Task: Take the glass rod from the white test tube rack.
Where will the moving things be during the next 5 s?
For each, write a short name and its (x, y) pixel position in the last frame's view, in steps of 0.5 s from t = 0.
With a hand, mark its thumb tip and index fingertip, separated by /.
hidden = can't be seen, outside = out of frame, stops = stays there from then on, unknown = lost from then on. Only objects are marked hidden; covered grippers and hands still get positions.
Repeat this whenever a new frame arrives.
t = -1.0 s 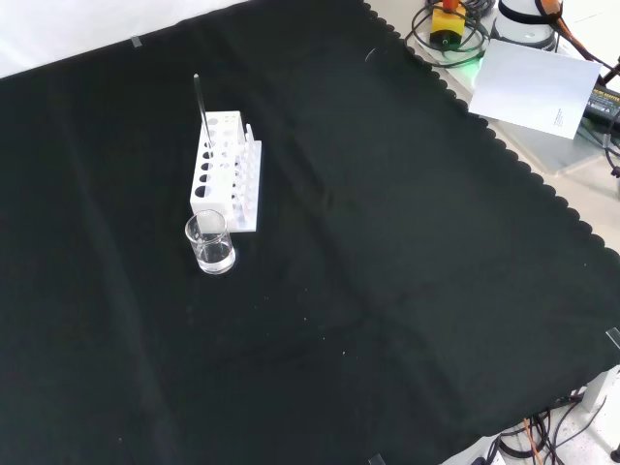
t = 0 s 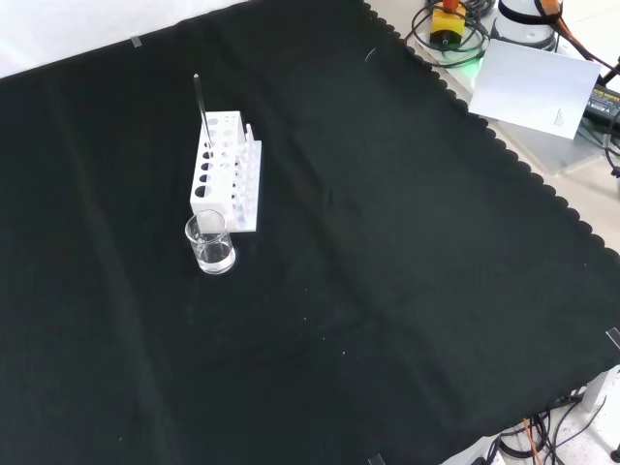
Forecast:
white and black robot hand: outside outside outside outside outside (196, 27)/(155, 21) (200, 41)/(162, 37) (206, 64)/(172, 60) (208, 81)/(177, 80) (205, 94)/(178, 94) (206, 93)/(182, 94)

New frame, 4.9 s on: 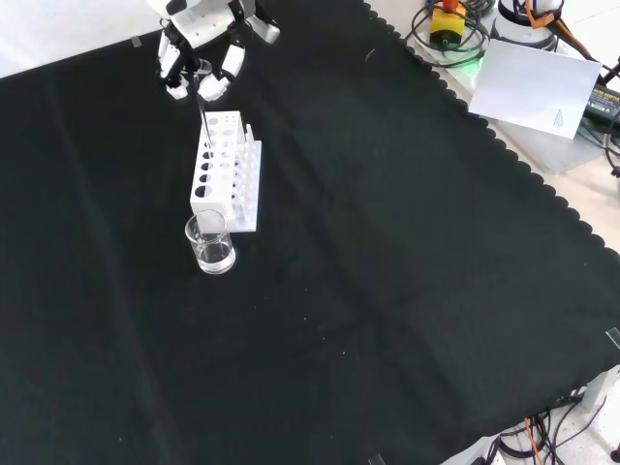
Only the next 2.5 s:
glass rod: (206, 124) (206, 124) (207, 125) (205, 119) (207, 95) (215, 80)
white and black robot hand: (205, 93)/(181, 94) (207, 91)/(187, 93) (208, 95)/(196, 96) (208, 84)/(196, 86) (208, 56)/(195, 59) (215, 38)/(202, 42)

